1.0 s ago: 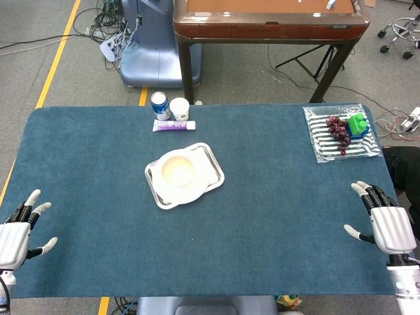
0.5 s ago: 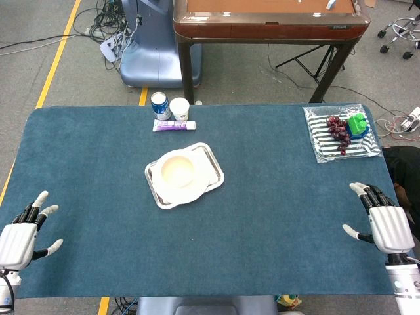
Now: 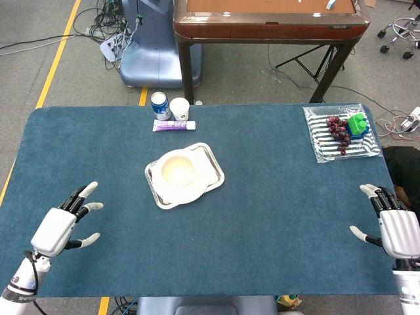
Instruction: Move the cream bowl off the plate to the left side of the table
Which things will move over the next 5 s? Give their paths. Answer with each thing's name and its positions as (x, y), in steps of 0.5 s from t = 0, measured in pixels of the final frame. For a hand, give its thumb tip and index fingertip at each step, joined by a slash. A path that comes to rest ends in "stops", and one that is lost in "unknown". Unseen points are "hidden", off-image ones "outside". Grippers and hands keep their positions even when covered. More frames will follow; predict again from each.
cream bowl: (178, 171) (178, 171) (178, 171) (178, 171) (178, 171) (178, 171) (178, 171) (178, 171) (178, 171) (176, 171) (168, 165)
left robot hand: (99, 234)/(102, 205) (137, 221)/(143, 199) (160, 209)/(164, 192) (162, 199)/(165, 183) (162, 194)/(164, 179) (167, 194)/(170, 179) (173, 193)/(175, 180) (173, 190)/(174, 182) (173, 188)/(174, 184) (175, 188)/(176, 184) (168, 182)/(167, 178)
right robot hand: (350, 227)/(360, 186) (353, 227)/(363, 187) (355, 227)/(366, 187) (357, 227)/(368, 187) (357, 228)/(368, 188) (358, 228)/(369, 188) (360, 228)/(372, 188) stops

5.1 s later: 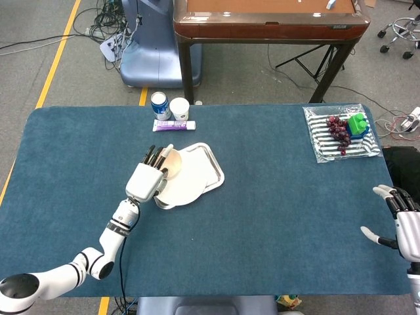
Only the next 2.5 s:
cream bowl: (166, 164) (137, 159) (115, 159) (116, 164) stops
left robot hand: (166, 180)/(165, 177) (141, 175)/(139, 171) (120, 175)/(119, 170) (117, 185)/(118, 173) (106, 199)/(112, 172) (73, 231)/(75, 205)

